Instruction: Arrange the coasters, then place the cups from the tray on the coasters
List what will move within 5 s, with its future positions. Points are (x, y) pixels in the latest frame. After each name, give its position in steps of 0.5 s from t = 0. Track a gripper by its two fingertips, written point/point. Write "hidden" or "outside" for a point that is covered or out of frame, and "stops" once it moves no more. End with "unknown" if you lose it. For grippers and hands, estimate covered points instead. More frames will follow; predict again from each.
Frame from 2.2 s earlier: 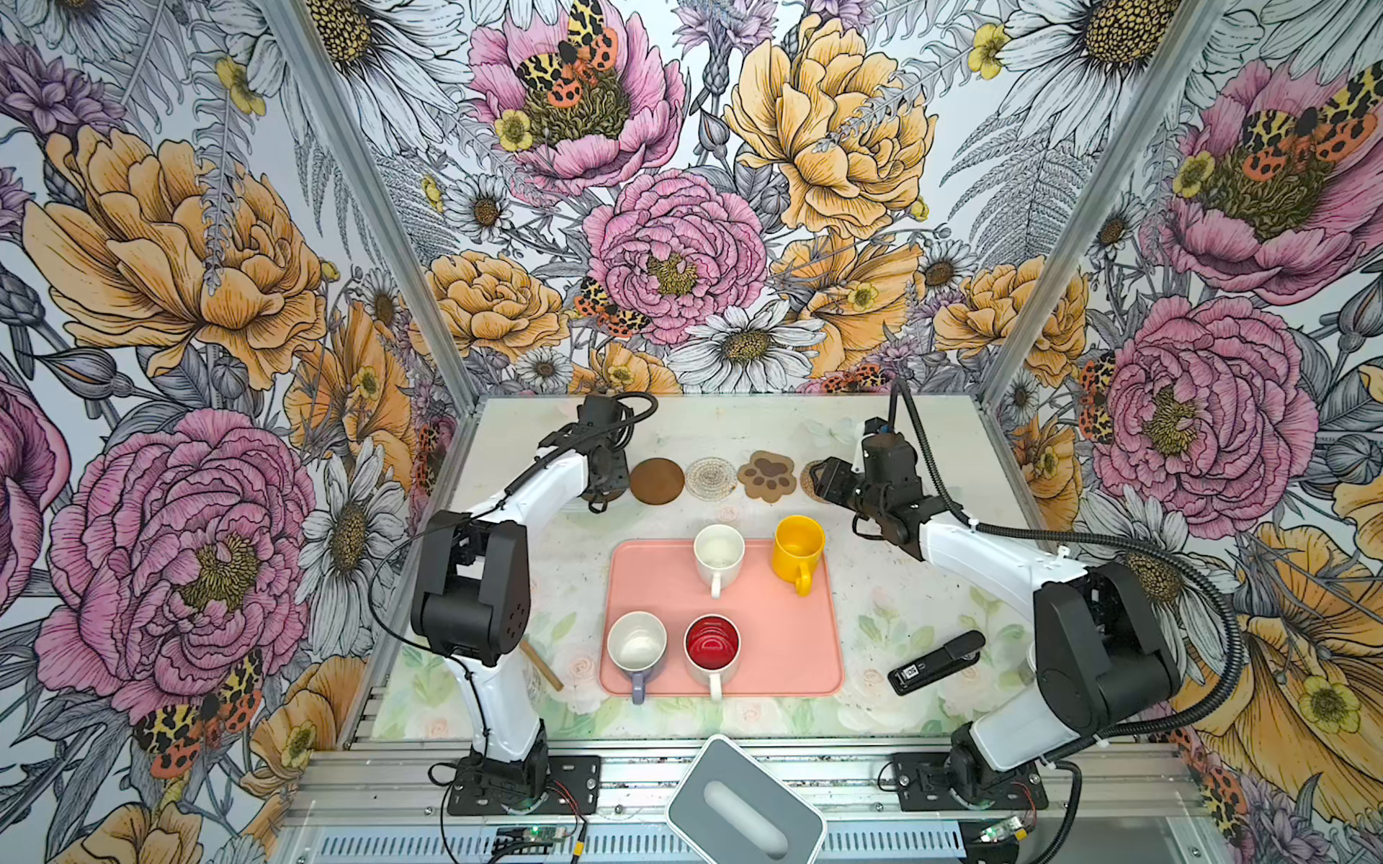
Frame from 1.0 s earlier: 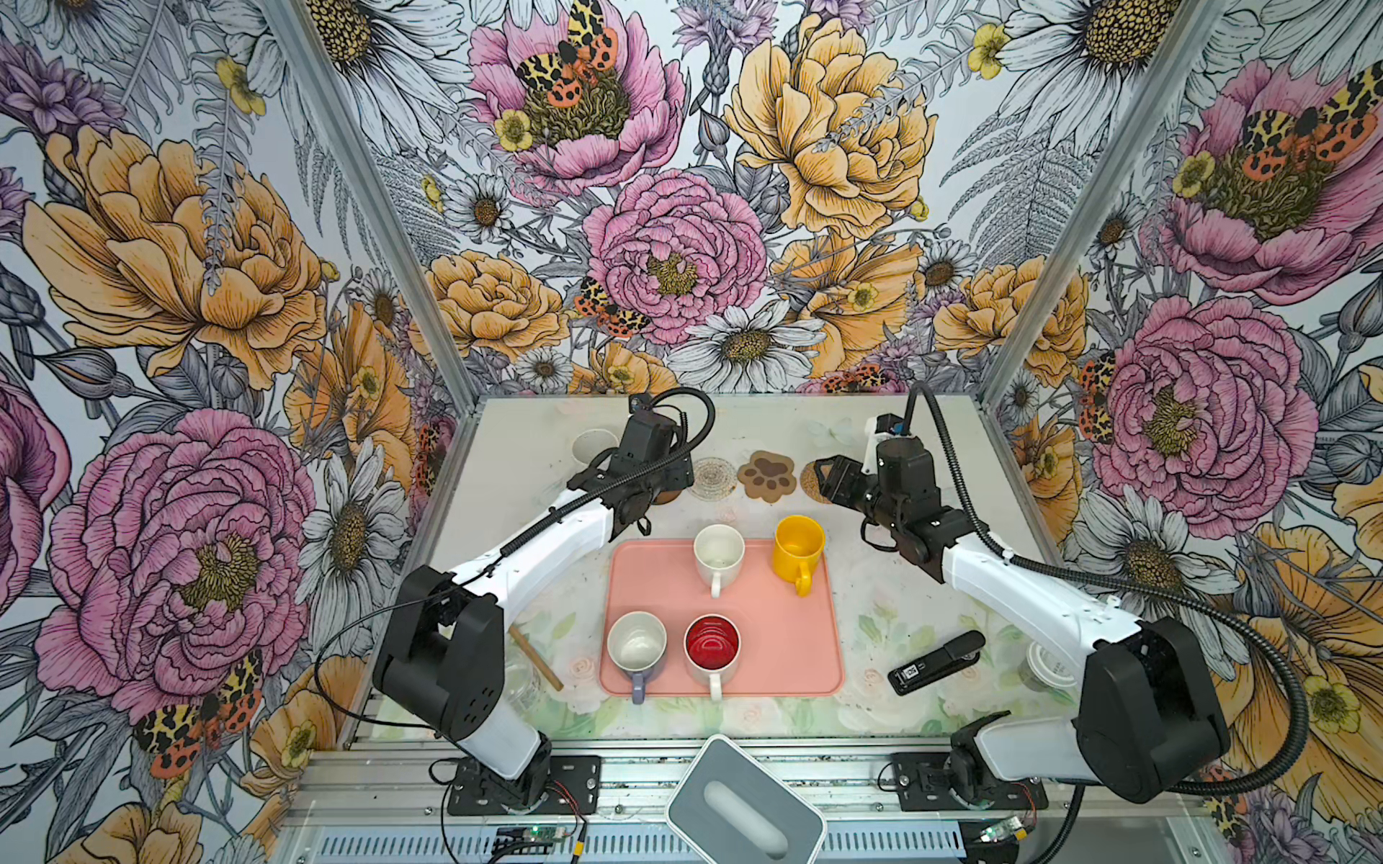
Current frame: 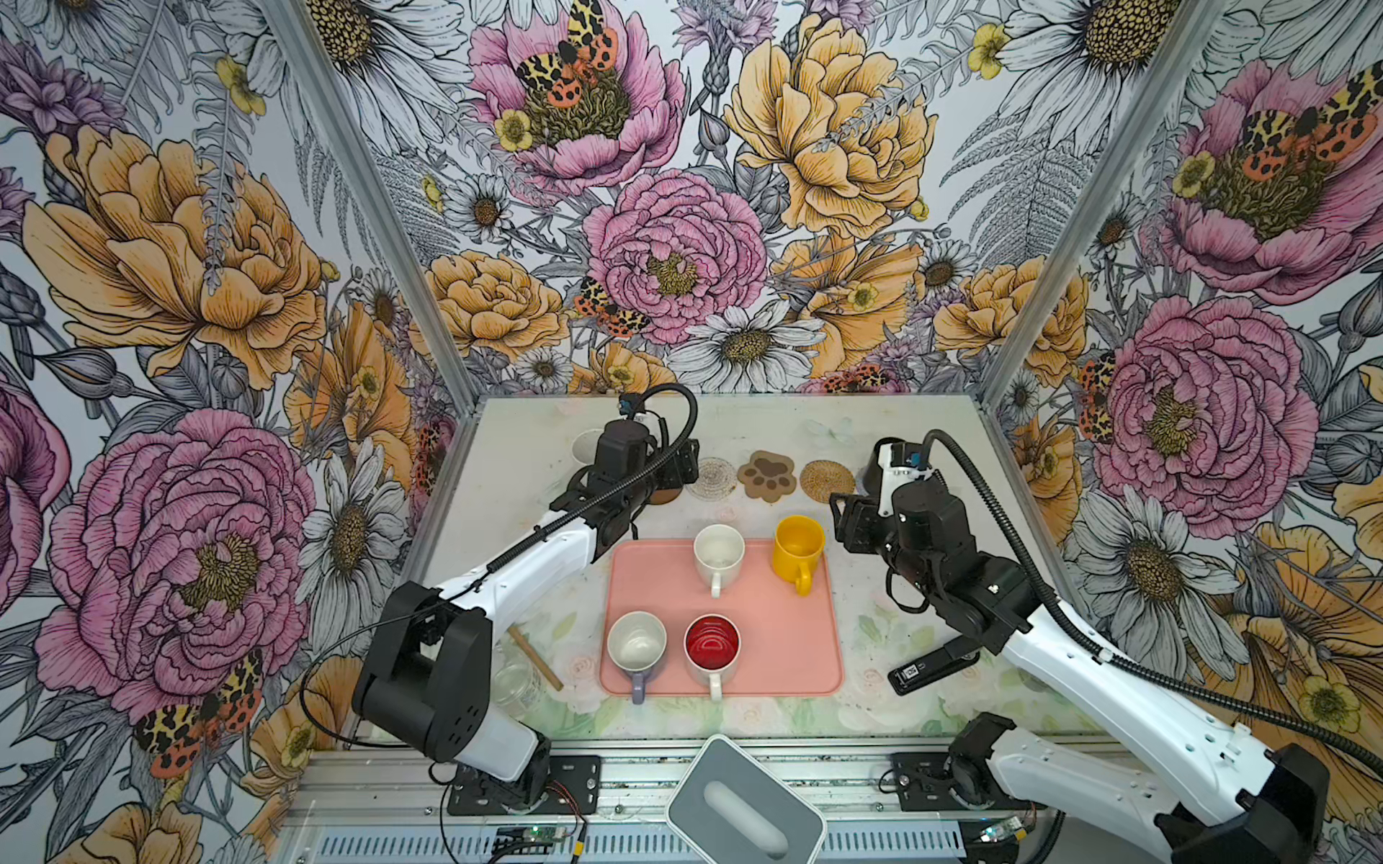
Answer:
robot's right gripper: (831, 498)/(863, 501) (812, 550)/(848, 546) (800, 578)/(835, 571) (781, 586)/(816, 578) (790, 580)/(825, 576) (788, 584)/(820, 581) (788, 583)/(816, 581) (788, 577)/(812, 576) stops

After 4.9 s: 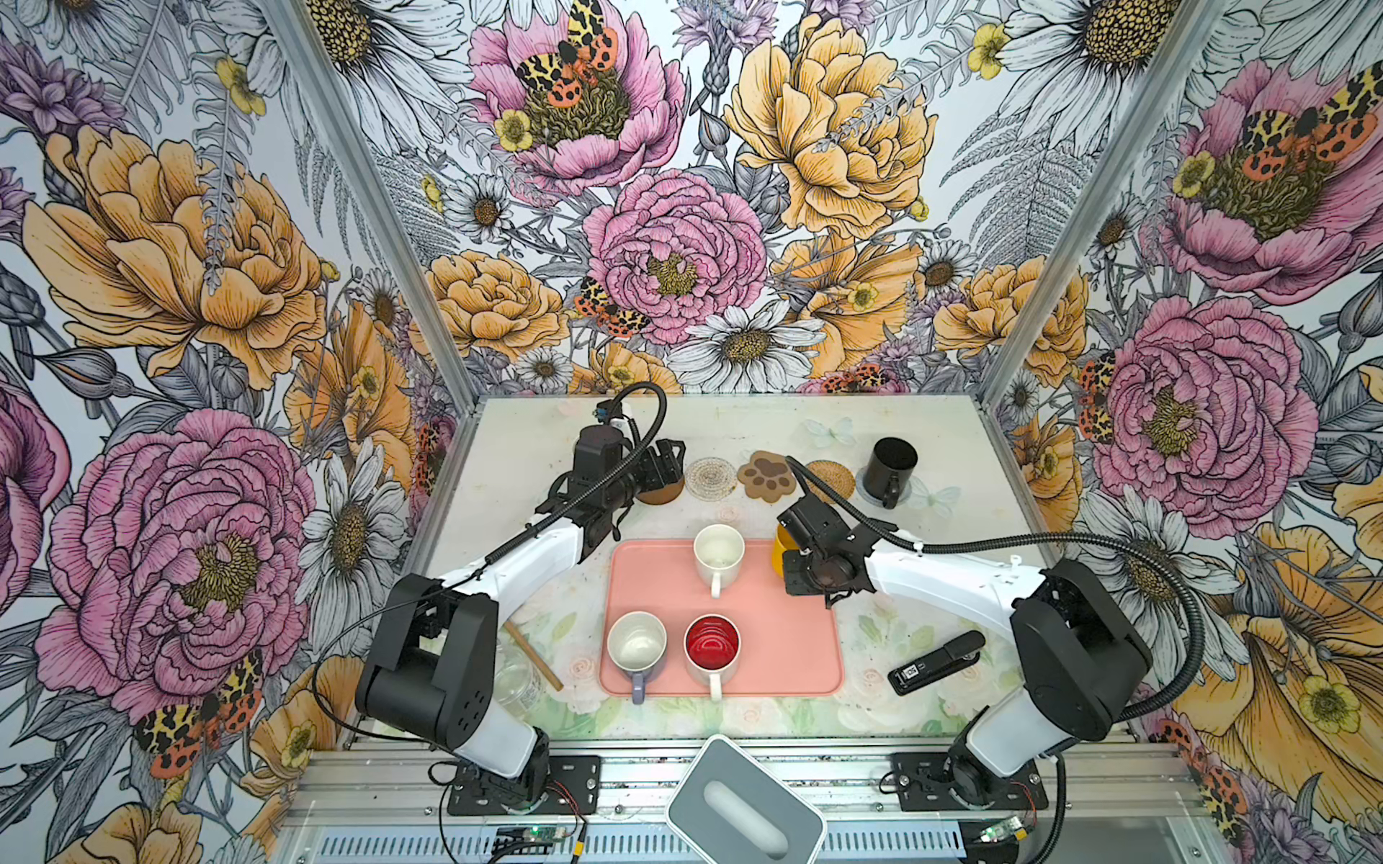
yellow mug: (797, 553) (802, 547) (807, 541) (818, 513) (831, 476) stops
robot's right gripper: (797, 577)/(805, 577) (804, 569)/(812, 569) (809, 563)/(817, 563) (818, 539)/(826, 539) (827, 499)/(835, 500) stops

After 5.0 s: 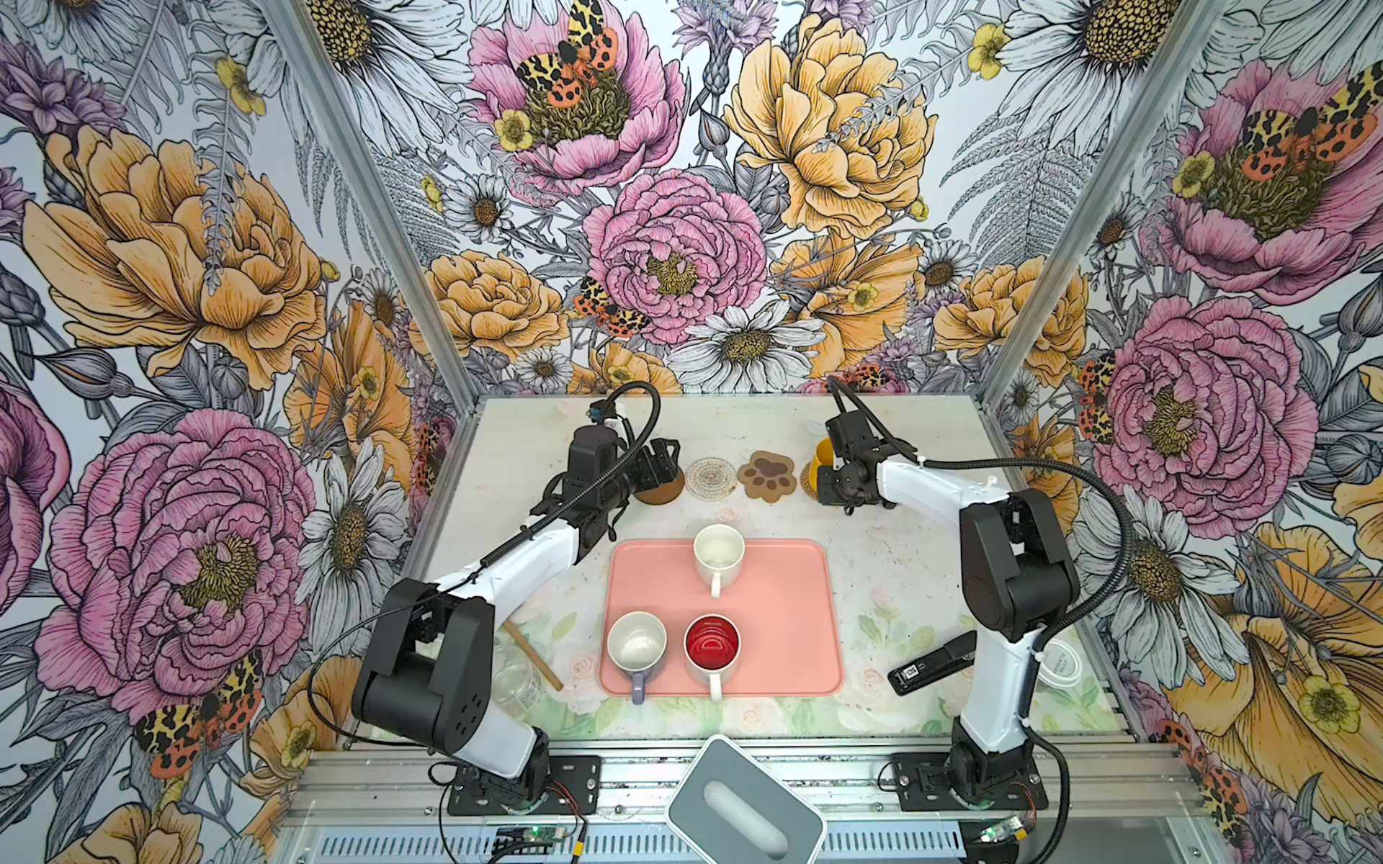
robot's left gripper: (637, 456)/(677, 445) (637, 455)/(677, 445) (635, 455)/(675, 444) (633, 455)/(673, 444) (629, 452)/(671, 442) (656, 462)/(703, 465) (678, 528)/(726, 543) (674, 571)/(722, 586) (685, 585)/(729, 597) (692, 586)/(732, 594) (700, 586)/(733, 593)
robot's right gripper: (832, 492)/(839, 492) (830, 491)/(841, 491) (826, 484)/(847, 486) (838, 446)/(862, 450) (820, 445)/(845, 454) (813, 463)/(837, 474) (821, 457)/(845, 468) stops

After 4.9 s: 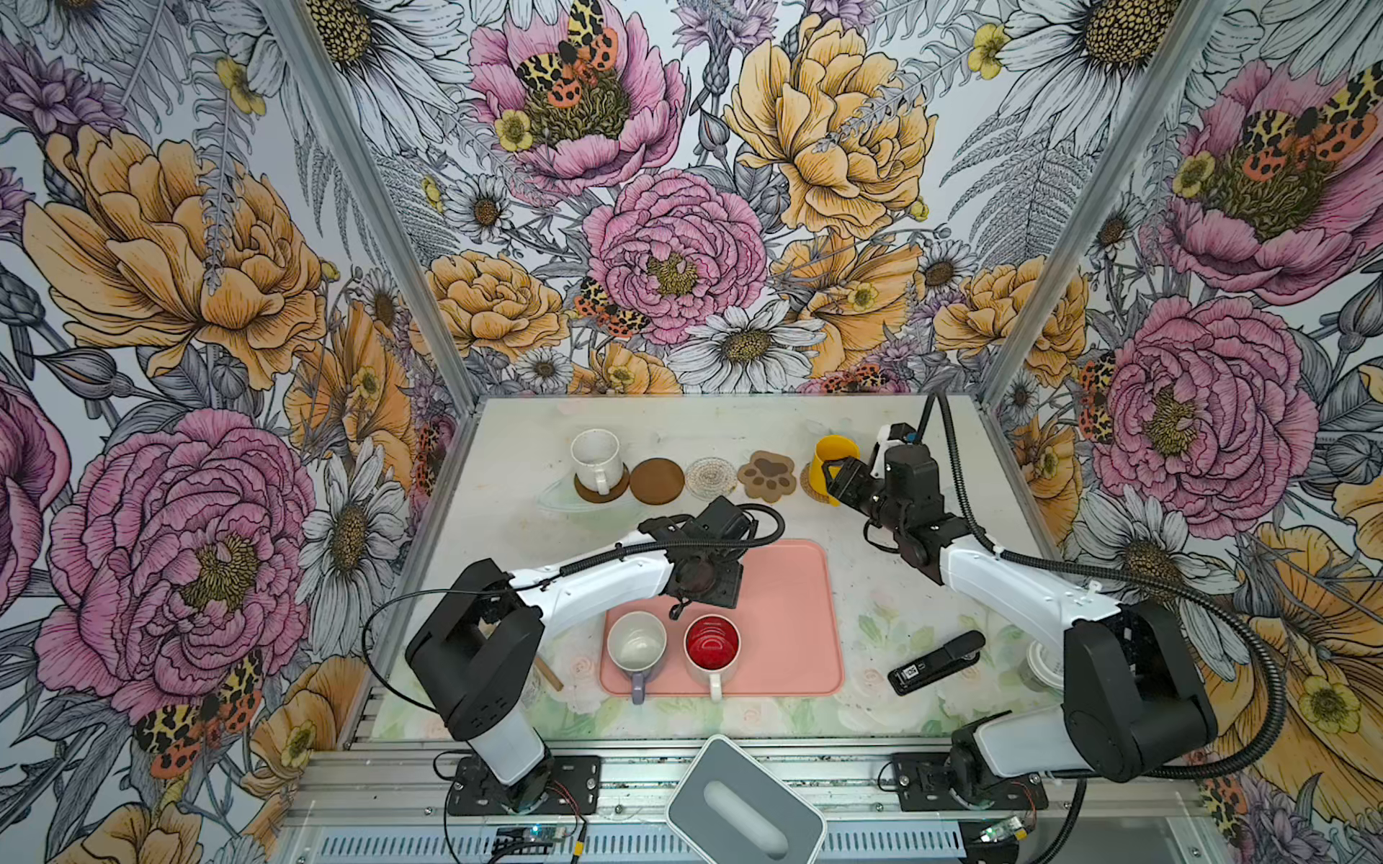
robot's left gripper: (700, 585)/(734, 592) (704, 587)/(729, 592) (708, 588)/(724, 592) (711, 585)/(717, 586) (700, 575)/(706, 576) (685, 556)/(692, 556) (665, 500)/(671, 500) (651, 491)/(657, 491) stops

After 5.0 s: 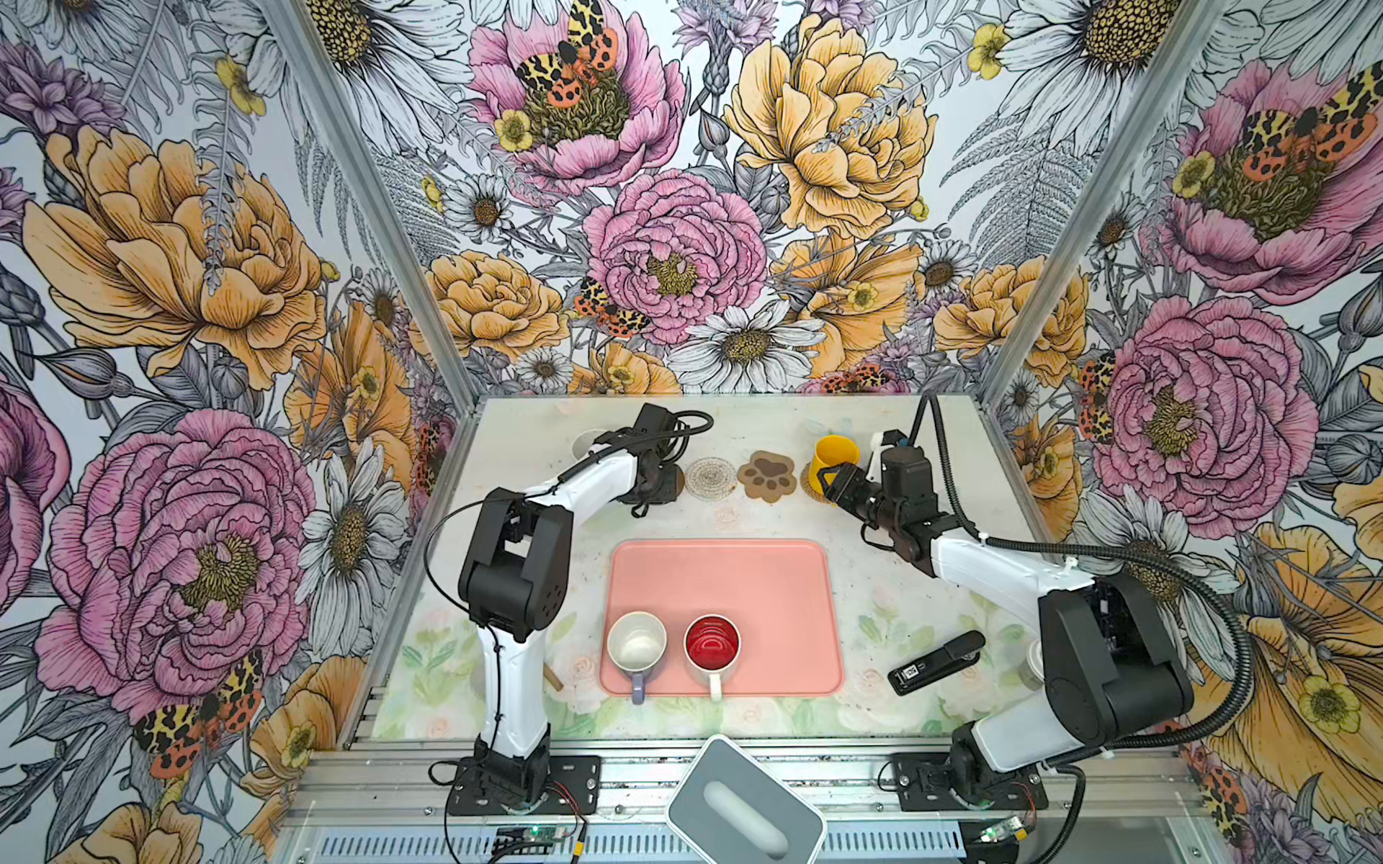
robot's left gripper: (651, 493)/(657, 493) (650, 493)/(656, 493) (649, 493)/(656, 493) (645, 490)/(662, 490) (638, 484)/(667, 484) (640, 458)/(673, 457) (633, 459)/(670, 455) (599, 462)/(638, 453) (582, 464)/(622, 452) stops
robot's right gripper: (821, 472)/(840, 485) (821, 472)/(840, 485) (821, 472)/(840, 485) (820, 472)/(840, 485) (820, 472)/(839, 485) (818, 472)/(837, 485) (794, 466)/(816, 476) (756, 512)/(788, 510) (732, 592)/(764, 577) (718, 649)/(749, 627) (714, 675)/(745, 652)

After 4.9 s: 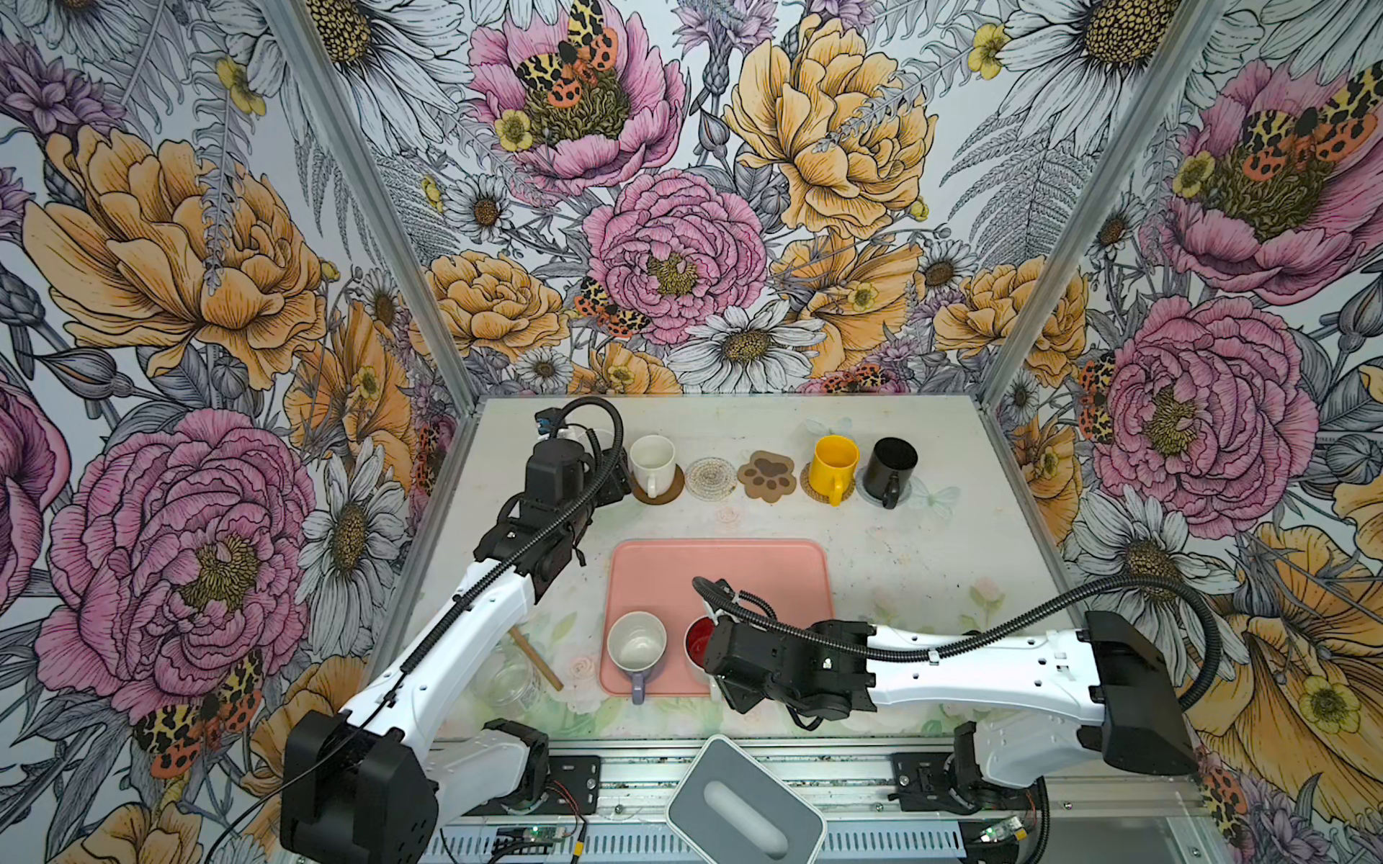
white mug with red interior: (711, 648) (711, 648) (711, 648) hidden hidden hidden hidden (743, 600) (758, 575) (768, 517) (767, 462)
robot's right gripper: (715, 669)/(746, 647) (711, 688)/(742, 665) (706, 695)/(736, 672) (711, 691)/(733, 676) (714, 681)/(735, 670) (713, 678)/(730, 670) (717, 672)/(725, 668) (736, 658)/(744, 654) (763, 611)/(772, 608) (777, 546)/(786, 544) (772, 494)/(779, 493)

